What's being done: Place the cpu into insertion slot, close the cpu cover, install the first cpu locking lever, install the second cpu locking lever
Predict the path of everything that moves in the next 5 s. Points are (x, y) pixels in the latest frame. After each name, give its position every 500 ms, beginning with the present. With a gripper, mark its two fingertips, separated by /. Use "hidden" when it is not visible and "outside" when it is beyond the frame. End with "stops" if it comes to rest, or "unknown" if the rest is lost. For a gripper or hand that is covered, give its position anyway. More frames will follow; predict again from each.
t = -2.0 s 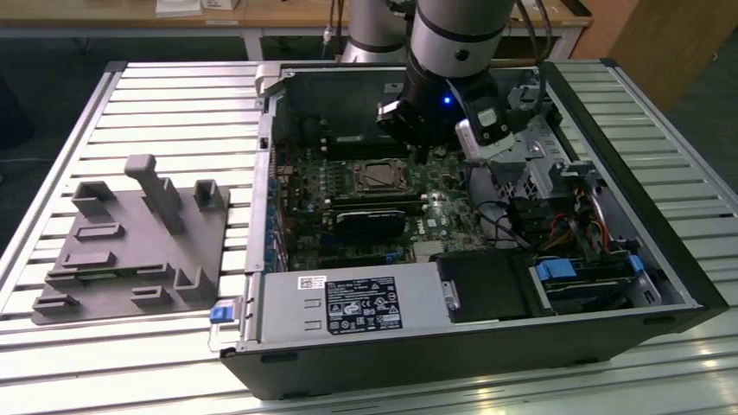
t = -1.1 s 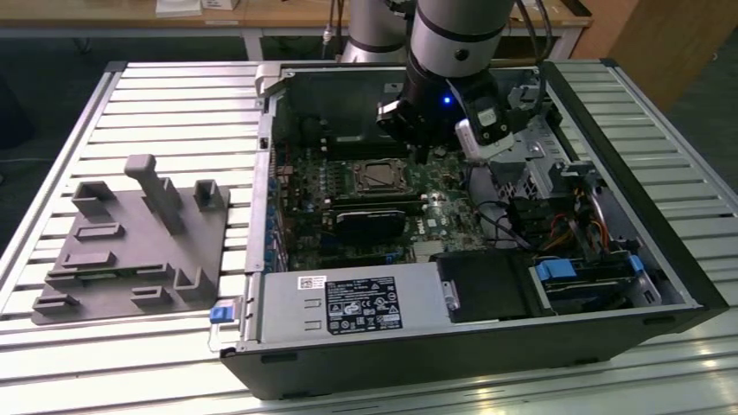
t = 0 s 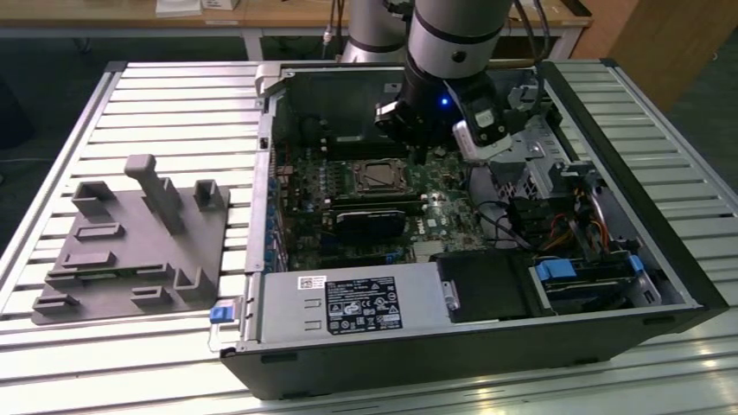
gripper: (417, 165)/(416, 165) (415, 165)/(414, 165) (412, 166)/(412, 166) (410, 167)/(410, 167) (407, 169)/(407, 169) (402, 170)/(402, 170) (398, 171)/(397, 171) (395, 171)/(394, 171) (389, 173)/(389, 173) (386, 174)/(385, 174) (381, 176)/(381, 176)

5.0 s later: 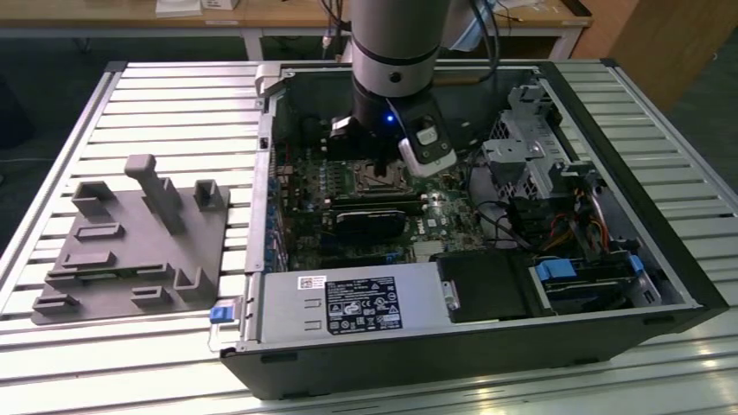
gripper: (381, 176)/(381, 176) (378, 178)/(378, 178) (377, 182)/(377, 182) (377, 184)/(377, 184) (377, 184)/(376, 184) (376, 184)/(376, 184) (374, 185)/(374, 185) (373, 186)/(373, 186) (373, 185)/(372, 185) (370, 186)/(370, 186) (367, 189)/(367, 188)

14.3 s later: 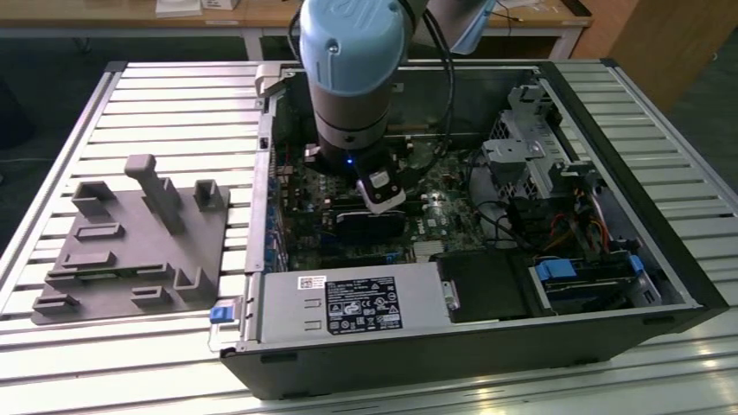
gripper: (353, 186)/(353, 186) (354, 187)/(354, 187) (356, 193)/(355, 193) (358, 197)/(358, 197) (360, 193)/(360, 193) (365, 189)/(364, 189) (372, 188)/(372, 188) (378, 185)/(378, 185) (382, 183)/(382, 182) stops

